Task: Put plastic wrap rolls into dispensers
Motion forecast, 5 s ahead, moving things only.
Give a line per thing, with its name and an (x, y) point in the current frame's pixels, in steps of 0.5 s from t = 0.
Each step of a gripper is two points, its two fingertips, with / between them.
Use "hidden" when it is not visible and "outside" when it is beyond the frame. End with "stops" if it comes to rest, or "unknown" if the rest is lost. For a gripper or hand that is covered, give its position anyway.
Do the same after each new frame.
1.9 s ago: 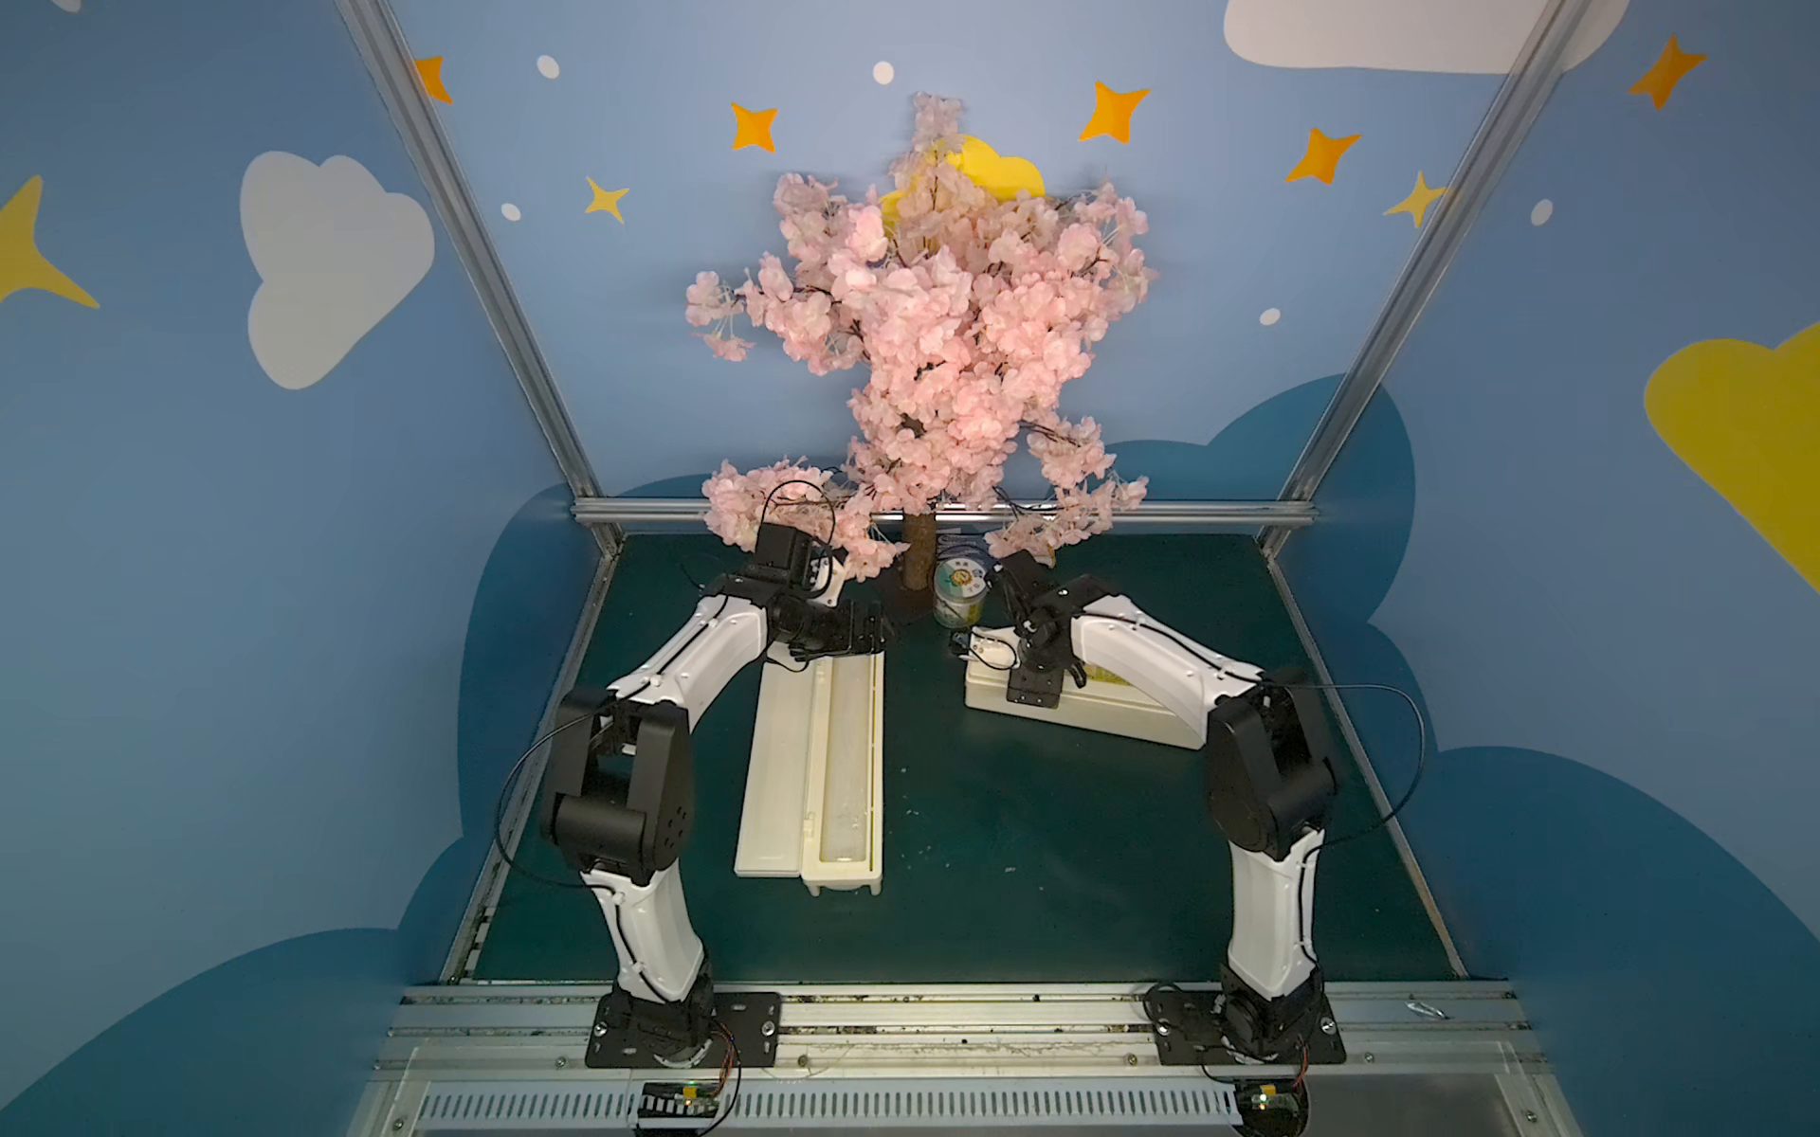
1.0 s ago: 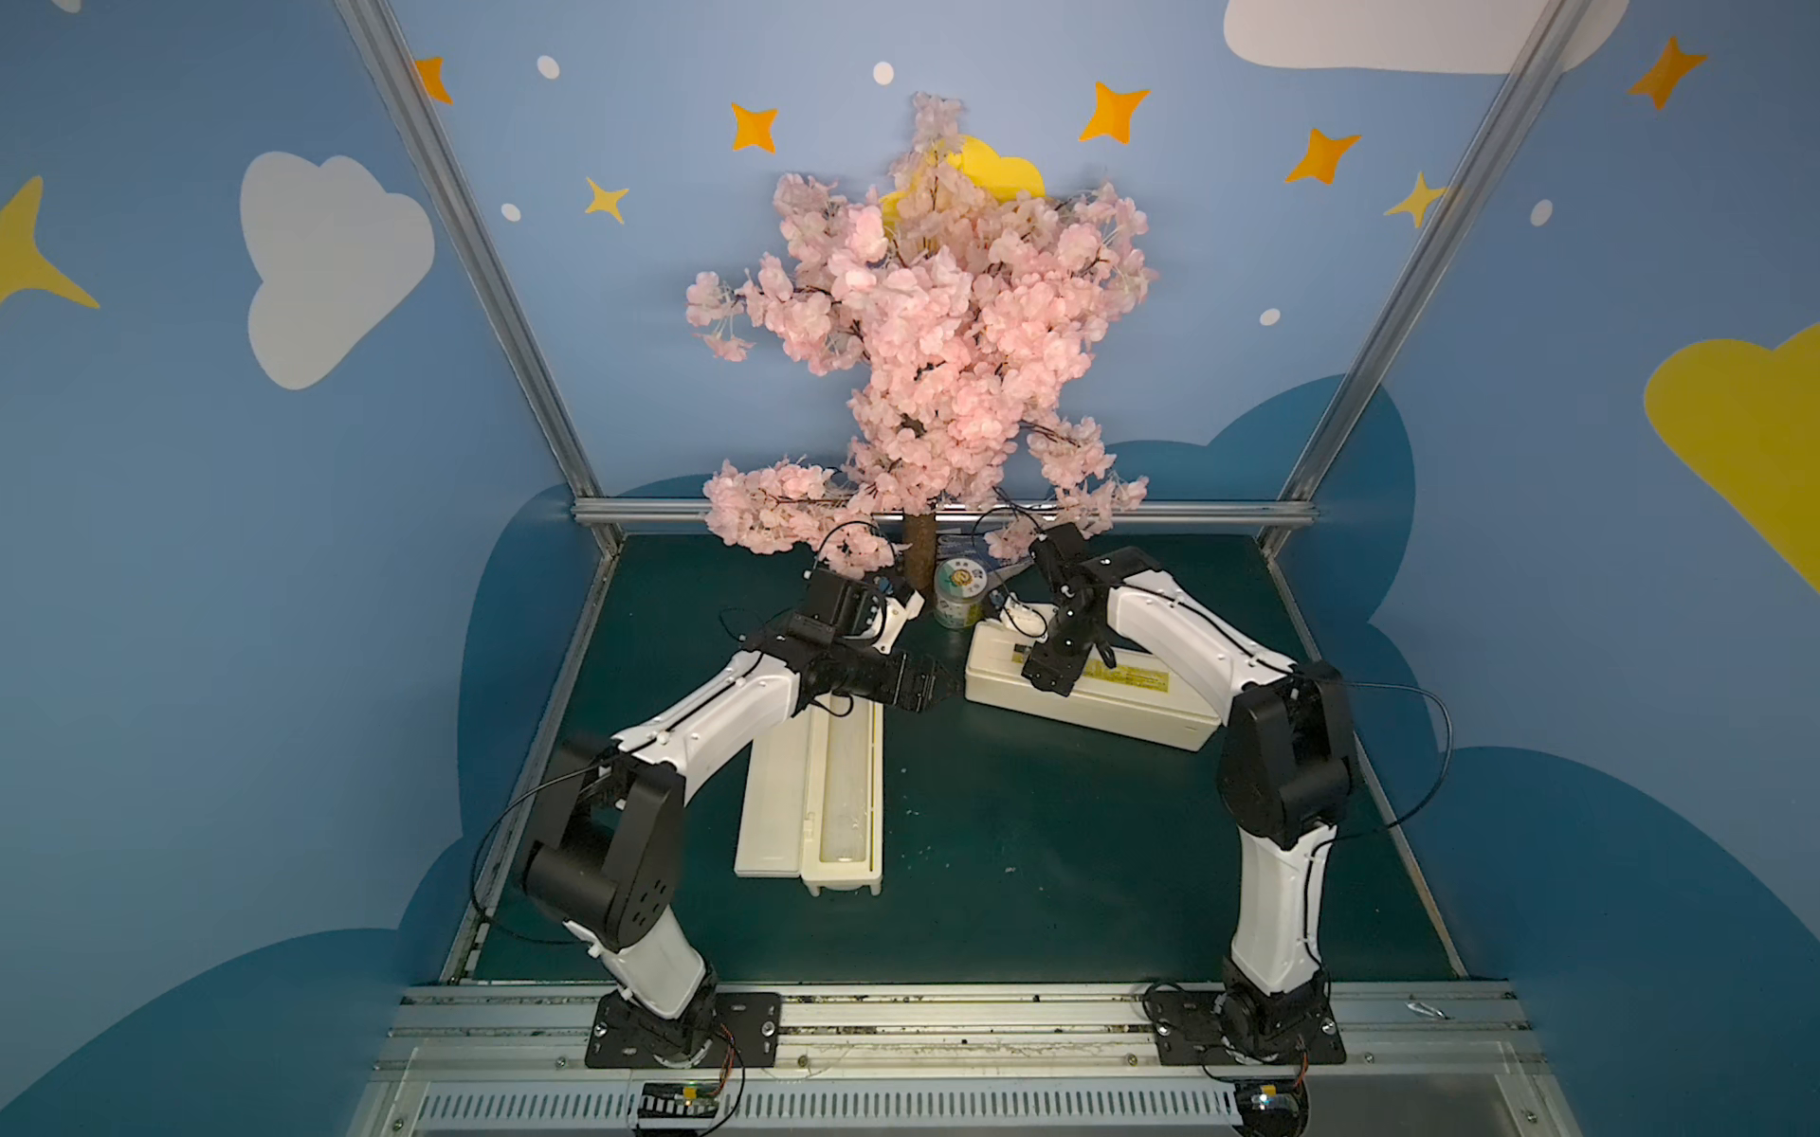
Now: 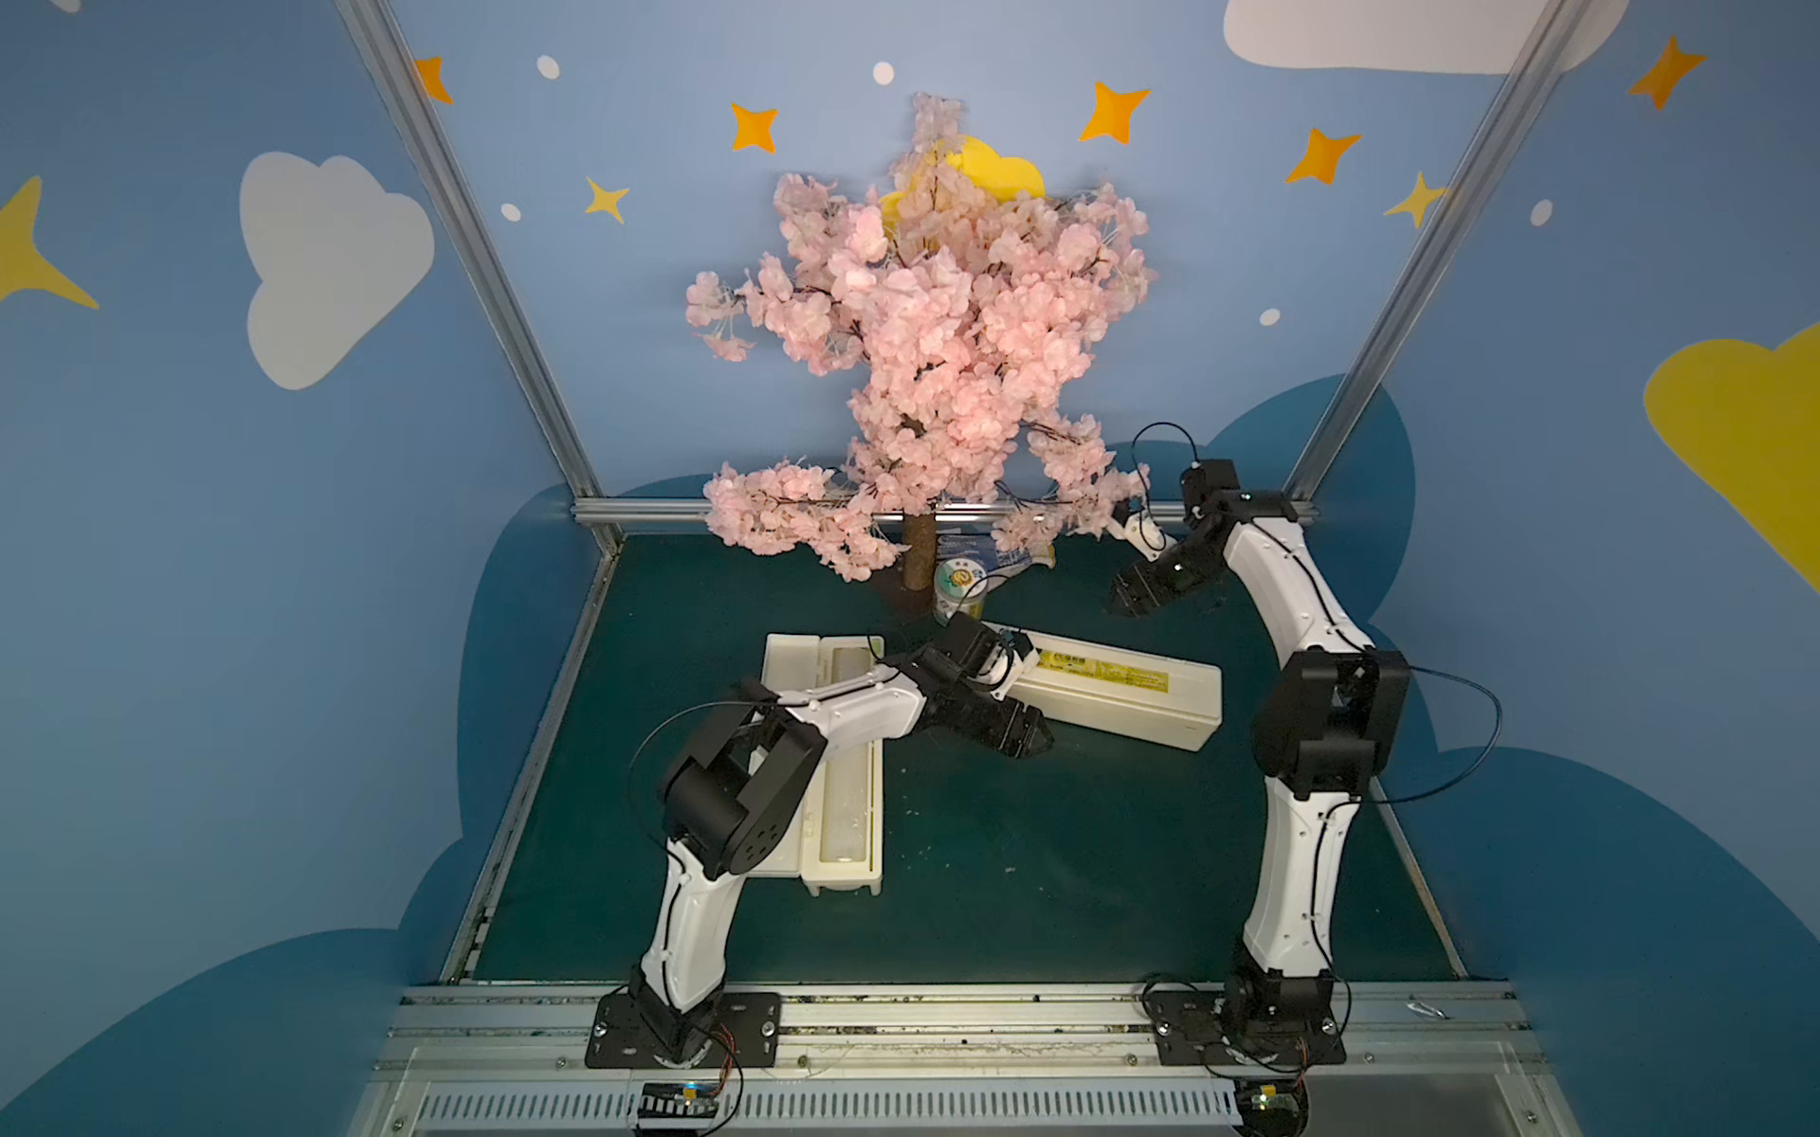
cream dispenser with yellow label: (1092, 685) (1092, 685) (1093, 685) (1093, 692) (1088, 709) (1075, 720) (1068, 724) stops
robot's left gripper: (1010, 724)/(1050, 740) (1044, 734)/(1058, 743) (1056, 731)/(1061, 734) (1037, 728)/(1042, 730) (1007, 710)/(1013, 711) (988, 689)/(995, 689) (980, 689)/(994, 688) (957, 702)/(991, 699) (1001, 738)/(1045, 733) (1016, 753)/(1064, 747) (1027, 751)/(1070, 747)
robot's right gripper: (1107, 608)/(1146, 588) (1169, 596)/(1180, 600) (1180, 629)/(1183, 632) (1164, 680)/(1165, 682) (1150, 714)/(1150, 716) (1126, 752)/(1127, 754) (1112, 761)/(1115, 764) (1151, 712)/(1173, 729) (1118, 744)/(1136, 762) (1114, 759)/(1136, 775) (1111, 772)/(1128, 787)

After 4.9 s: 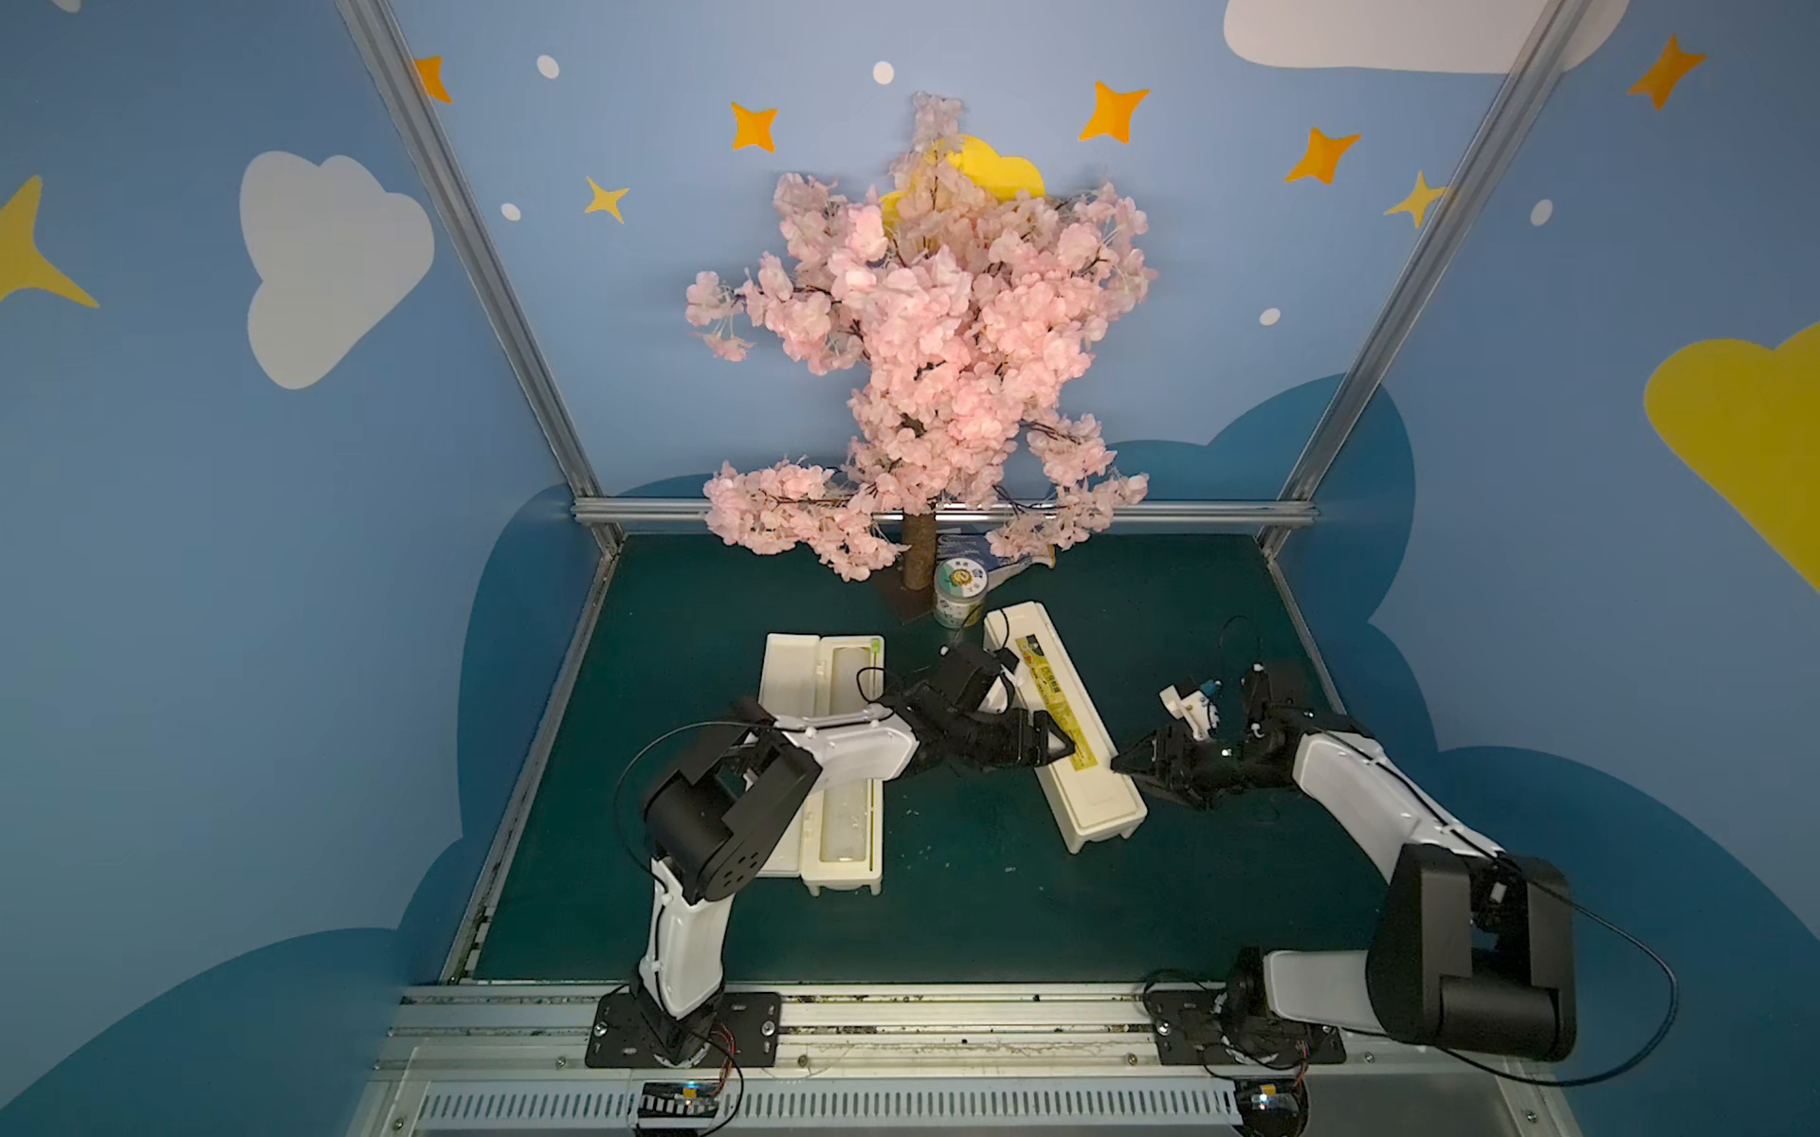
cream dispenser with yellow label: (1064, 725) (1052, 725) (1043, 723) (1037, 722) (1035, 722) (1035, 722) (1027, 722) (1015, 739) stops
robot's left gripper: (1027, 749)/(1071, 745) (1018, 743)/(1056, 736) (1011, 741)/(1047, 735) (999, 743)/(1033, 734) (977, 706)/(1019, 700) (973, 629)/(1011, 622) (981, 643)/(1012, 633) (976, 662)/(1008, 651) (953, 627)/(997, 623) (880, 647)/(928, 644) (869, 643)/(915, 640)
robot's right gripper: (1113, 765)/(1133, 781) (1093, 777)/(1104, 790) (1080, 786)/(1095, 801) (1064, 775)/(1072, 787) (1066, 687)/(1084, 704) (1038, 629)/(1052, 647) (1032, 630)/(1039, 639) (1030, 641)/(1055, 661) (993, 663)/(1040, 666) (976, 707)/(1027, 705) (980, 712)/(1034, 708)

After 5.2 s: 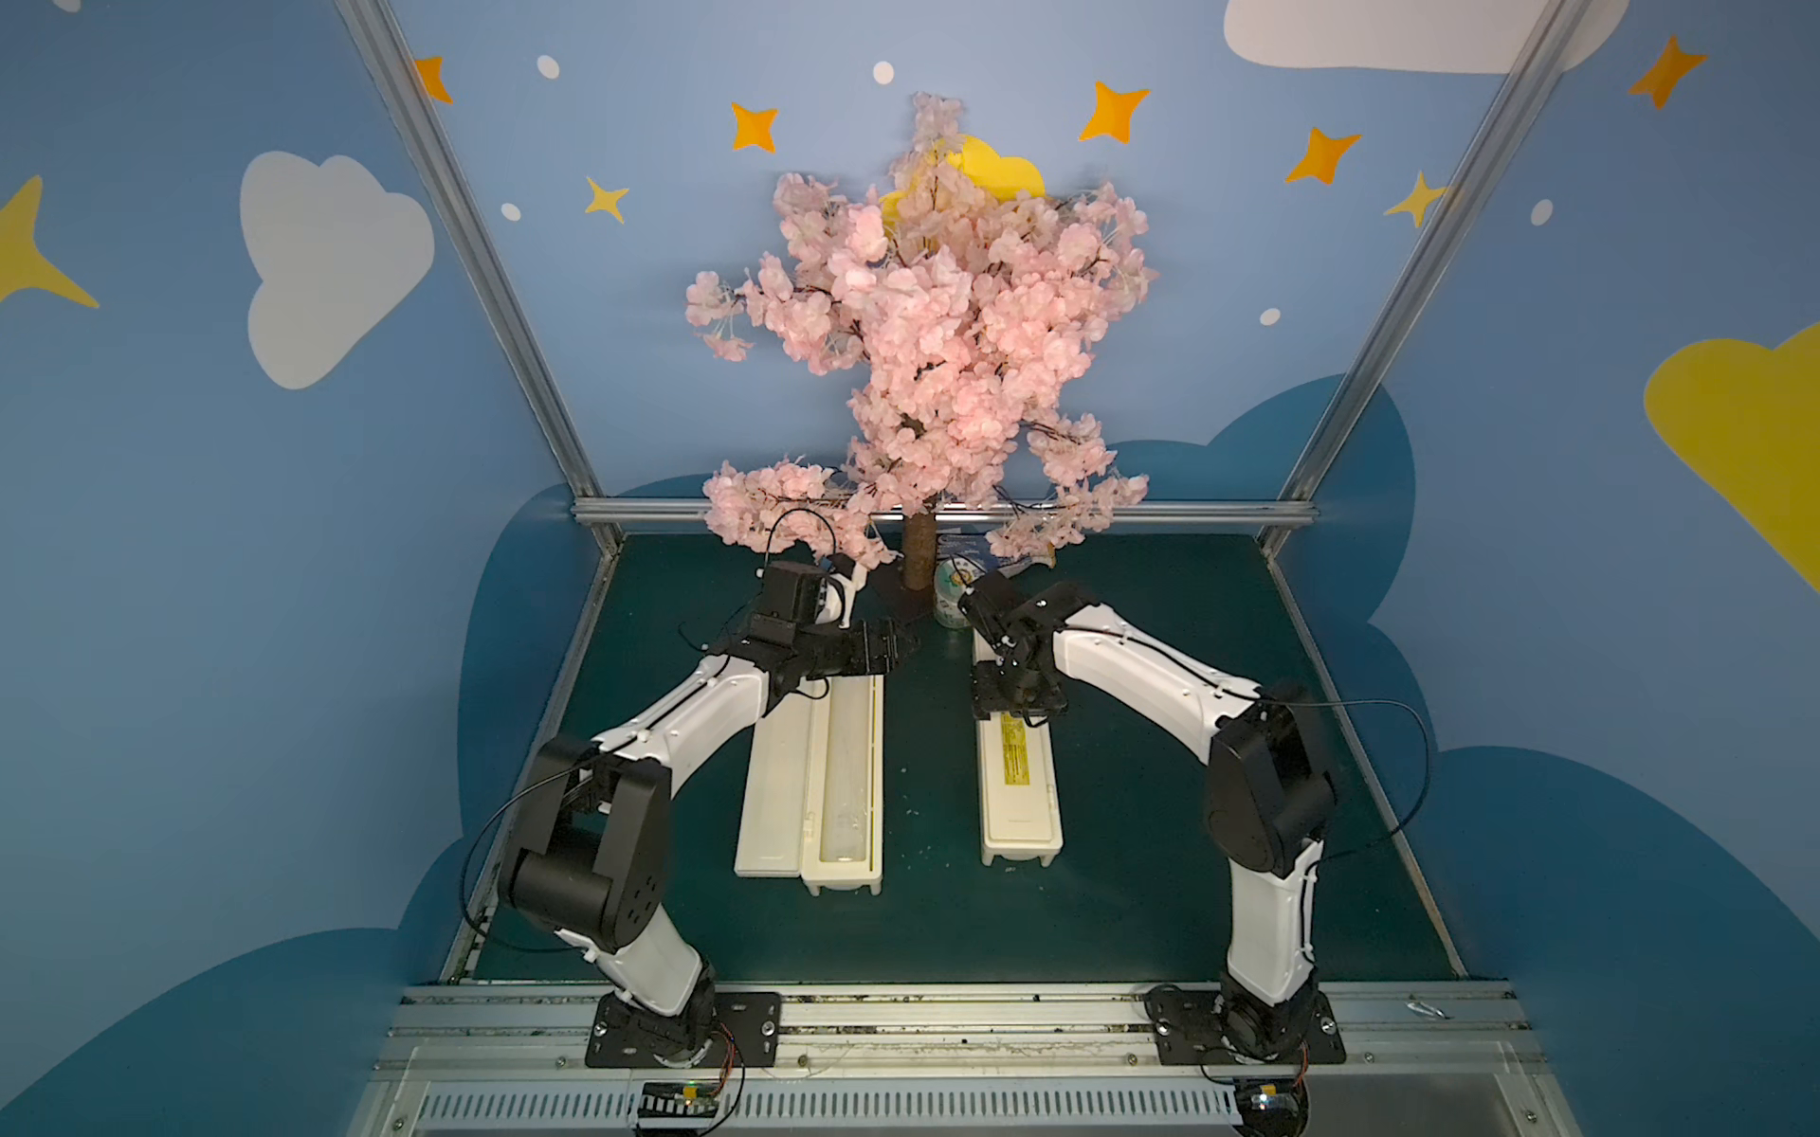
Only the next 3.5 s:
cream dispenser with yellow label: (1015, 739) (1015, 739) (1017, 738) (1023, 736) (1038, 735) (1061, 739) stops
robot's left gripper: (869, 643)/(914, 640) (892, 660)/(906, 659) (973, 683)/(973, 683) (1000, 674)/(1000, 674) (1046, 652)/(1046, 652) (1023, 663)/(1024, 663) (748, 689)/(817, 696) (696, 701)/(761, 699)
robot's right gripper: (984, 712)/(1034, 709) (983, 711)/(1032, 709) (988, 706)/(1033, 709) (1000, 702)/(1041, 708) (1050, 634)/(1093, 645) (1115, 640)/(1160, 658) (1150, 705)/(1208, 712) (1147, 700)/(1205, 698)

